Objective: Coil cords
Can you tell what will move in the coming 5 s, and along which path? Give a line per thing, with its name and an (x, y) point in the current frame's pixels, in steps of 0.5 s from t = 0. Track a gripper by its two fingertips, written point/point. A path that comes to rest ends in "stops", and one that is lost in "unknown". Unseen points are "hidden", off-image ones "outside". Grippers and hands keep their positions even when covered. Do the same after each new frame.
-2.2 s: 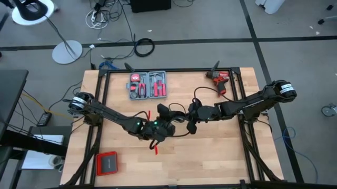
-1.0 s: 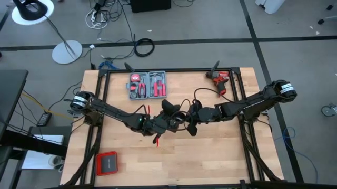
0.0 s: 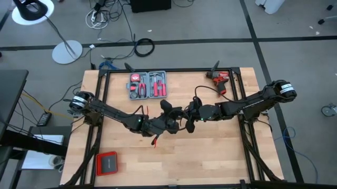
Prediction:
black cord: (177, 114) (177, 114) (175, 107) (172, 108) (174, 113) (174, 115) stops
robot's left gripper: (181, 107)/(182, 110) (182, 109)/(183, 111) (181, 111)/(181, 113) (178, 111)/(178, 113) (173, 123)/(174, 126) (165, 128)/(165, 130) (164, 125)/(164, 128) (161, 121)/(162, 126) (160, 120)/(160, 124) (161, 121)/(161, 122) (159, 118)/(159, 118)
robot's right gripper: (179, 114)/(179, 114) (179, 112)/(179, 112) (178, 107)/(178, 107) (178, 107)/(178, 107) (180, 113)/(180, 113) (181, 114)/(181, 114) stops

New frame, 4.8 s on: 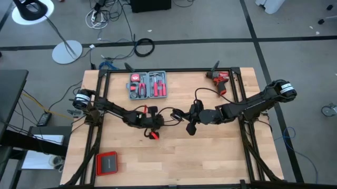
black cord: (175, 115) (176, 115) (176, 115) (177, 114) (178, 113) (179, 113) (179, 109) (180, 106) (180, 102) (180, 102) (177, 99)
robot's left gripper: (162, 122)/(162, 122) (155, 112)/(155, 112) (151, 108)/(151, 108) (159, 105)/(159, 105) (153, 105)/(153, 105) (157, 99)/(157, 99) (166, 97)/(166, 97) (175, 95)/(175, 95) (183, 99)/(183, 99) (186, 102)/(186, 102) (189, 102)/(189, 102)
robot's right gripper: (181, 115)/(181, 115) (181, 116)/(181, 116) (182, 116)/(182, 116) (183, 116)/(183, 116) (184, 115)/(184, 115) (185, 115)/(185, 115) (185, 115)/(185, 115) (183, 113)/(183, 113) (182, 106)/(182, 106) (178, 104)/(178, 104) (178, 101)/(178, 101)

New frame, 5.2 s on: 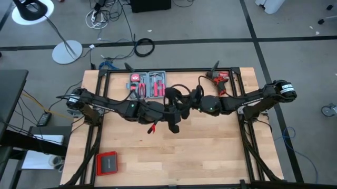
black cord: (176, 96) (176, 95) (180, 96) (182, 106) (182, 111) (180, 113) (180, 114) (180, 114) (179, 115) (179, 118) (179, 118)
robot's left gripper: (190, 105)/(190, 105) (186, 117)/(186, 117) (179, 121)/(179, 121) (178, 122)/(178, 122) (179, 119)/(180, 121) (184, 115)/(186, 121) (185, 111)/(187, 117) (187, 112)/(188, 118) (187, 115)/(188, 115) (180, 118)/(180, 118) (174, 114)/(174, 114)
robot's right gripper: (177, 97)/(177, 97) (178, 93)/(178, 93) (182, 93)/(182, 93) (184, 103)/(184, 103) (185, 108)/(185, 108) (181, 110)/(181, 110) (181, 111)/(181, 111) (181, 112)/(181, 112) (181, 113)/(181, 113) (183, 115)/(183, 115) (183, 118)/(183, 118)

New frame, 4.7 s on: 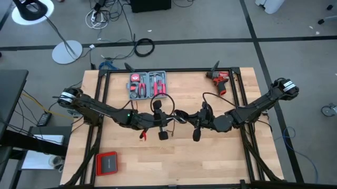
robot's left gripper: (176, 117)/(176, 117) (172, 115)/(172, 115) (173, 112)/(173, 112) (174, 112)/(174, 112) (179, 108)/(179, 109) (180, 107)/(181, 109) (181, 107)/(182, 110) (183, 109)/(183, 112) (185, 111)/(185, 114) (182, 120)/(182, 122) (174, 134)/(174, 137)

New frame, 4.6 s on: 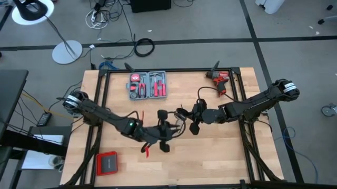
robot's left gripper: (180, 125)/(180, 128) (174, 133)/(174, 135) (173, 129)/(175, 135) (175, 126)/(177, 132) (178, 127)/(179, 128) (178, 129)/(178, 129) (177, 130)/(178, 131) (176, 131)/(176, 133) (174, 131)/(174, 133) (169, 129)/(169, 129) (166, 117)/(166, 117)

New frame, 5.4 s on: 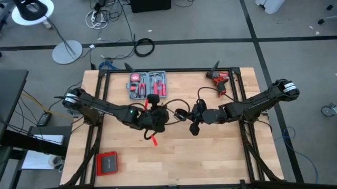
black cord: (179, 114) (180, 112) (180, 107) (180, 103) (179, 101) (177, 98) (177, 102) (176, 107) (175, 111) stops
robot's left gripper: (166, 107)/(166, 107) (172, 105)/(172, 105) (176, 98)/(176, 98) (179, 92)/(179, 92) (179, 90)/(179, 91) (179, 91)/(179, 94) (179, 97)/(179, 100) (167, 122)/(168, 125) (157, 128)/(158, 131) (158, 128)/(160, 133) (161, 127)/(163, 132)
robot's right gripper: (184, 115)/(184, 115) (184, 113)/(184, 113) (184, 107)/(184, 107) (184, 105)/(184, 105) (180, 98)/(180, 98) (180, 99)/(180, 99) (181, 102)/(181, 102) (183, 107)/(183, 107) stops

